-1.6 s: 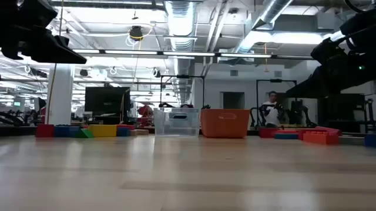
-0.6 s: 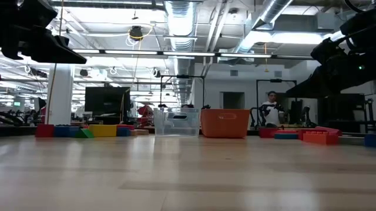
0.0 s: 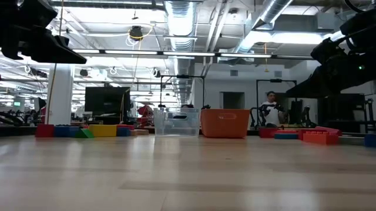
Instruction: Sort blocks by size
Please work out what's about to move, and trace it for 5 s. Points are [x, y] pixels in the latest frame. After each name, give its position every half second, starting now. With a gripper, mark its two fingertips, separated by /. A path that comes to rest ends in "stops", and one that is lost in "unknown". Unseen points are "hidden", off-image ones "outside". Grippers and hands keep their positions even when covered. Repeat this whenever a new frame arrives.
robot's left gripper: [85, 62]/[84, 62] [86, 60]/[85, 60] [93, 31]/[92, 29] [93, 31]/[93, 29] [94, 35]/[93, 33] [115, 42]/[116, 41] [108, 98]/[107, 97] [80, 116]/[70, 121] [80, 116]/[68, 120] [84, 124]/[71, 130] [87, 131]/[77, 136]
robot's right gripper: [287, 95]/[286, 96] [287, 95]/[286, 96] [287, 95]/[286, 96] [285, 89]/[284, 91] [279, 64]/[279, 69] [270, 55]/[270, 60] [248, 67]/[246, 74] [240, 82]/[238, 86] [240, 82]/[238, 86] [243, 87]/[240, 89] [241, 84]/[238, 87]

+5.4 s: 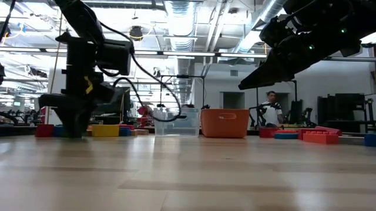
green wedge block: [73, 132] [73, 131] [72, 131] [93, 119] [163, 79] [172, 108] [172, 117] [172, 126] [172, 130] stops
large yellow block: [105, 131] [105, 131] [105, 131] [105, 131] [105, 131] [105, 131] [105, 131] [105, 131] [105, 131] [106, 131] [117, 115]
robot's left gripper: [80, 131]/[69, 136] [73, 130]/[63, 135] [71, 132]/[67, 134] [94, 119]/[92, 120] [162, 83]/[162, 83] [171, 108]/[173, 109] [159, 94]/[162, 94] [102, 113]/[105, 115] [109, 119]/[112, 122] [101, 132]/[103, 133] [104, 127]/[105, 127]
robot's right gripper: [241, 84]/[239, 87] [240, 82]/[238, 85] [240, 82]/[238, 85] [243, 85]/[240, 88] [247, 82]/[245, 85] [243, 81]/[242, 83] [244, 83]/[243, 85] [243, 79]/[242, 82] [243, 78]/[242, 81] [242, 76]/[241, 79] [242, 69]/[239, 70]

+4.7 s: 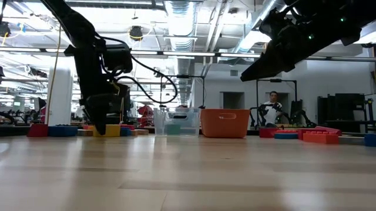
large yellow block: [106, 131] [124, 104] [143, 89] [152, 84] [156, 78] [160, 72] [174, 78] [204, 95] [224, 106] hidden hidden
robot's left gripper: [101, 132]/[103, 133] [115, 112]/[116, 110] [142, 94]/[141, 88] [146, 92]/[147, 84] [151, 86]/[152, 77] [156, 79]/[157, 70] [157, 84]/[158, 69] [141, 94]/[143, 88] [126, 101]/[128, 98] [118, 104]/[120, 102] [126, 100]/[128, 99]
robot's right gripper: [242, 76]/[241, 79] [237, 54]/[233, 53] [202, 76]/[197, 66] [174, 76]/[168, 61] [166, 75]/[161, 60] [165, 76]/[161, 64] [177, 85]/[173, 75] [220, 95]/[219, 89] [225, 108]/[226, 104] [256, 89]/[256, 86] [267, 114]/[270, 111]

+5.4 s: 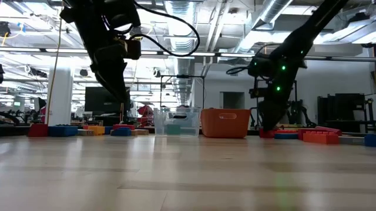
red block: [269, 132] [267, 132] [244, 90] [231, 111] hidden hidden hidden hidden hidden hidden hidden
long red-orange block: [284, 133] [284, 133] [282, 133] [282, 133] [282, 133] [282, 133] [281, 133] [253, 98] hidden hidden hidden
robot's right gripper: [264, 133]/[269, 130] [264, 133]/[265, 133] [238, 85]/[238, 86] [226, 99]/[228, 99] [264, 114]/[270, 113] [279, 133]/[285, 130] [278, 136]/[282, 134] [250, 100]/[252, 101] [229, 102]/[233, 103] [250, 105]/[259, 104] [255, 126]/[265, 125]

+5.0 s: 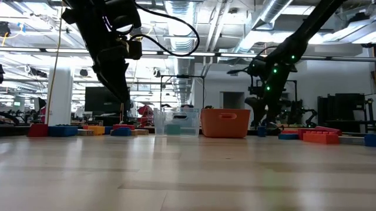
dark blue block: [262, 131] [262, 131] [269, 130] [271, 131] [273, 133] [274, 129] [261, 118] [225, 108] hidden hidden hidden
robot's right gripper: [255, 126]/[265, 125] [255, 130]/[263, 129] [269, 126]/[269, 126] [266, 119]/[270, 118] [269, 132]/[277, 130] [269, 136]/[274, 134] [250, 102]/[254, 101] [226, 98]/[230, 97] [259, 98]/[261, 98] [280, 134]/[279, 131] [281, 128]/[278, 126]

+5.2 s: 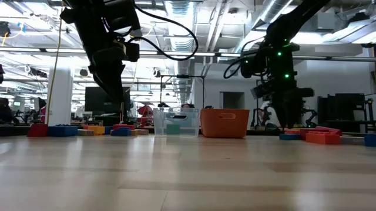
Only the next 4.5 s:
flat teal block: [290, 137] [290, 137] [291, 136] [283, 122] [252, 94] [230, 99] [231, 114] stops
robot's right gripper: [292, 129]/[285, 128] [293, 129]/[282, 127] [297, 140]/[286, 137] [296, 133]/[291, 133] [237, 85]/[236, 83] [226, 109]/[227, 109] [250, 90]/[250, 89] [303, 115]/[299, 114] [325, 125]/[314, 122] [324, 132]/[313, 130]

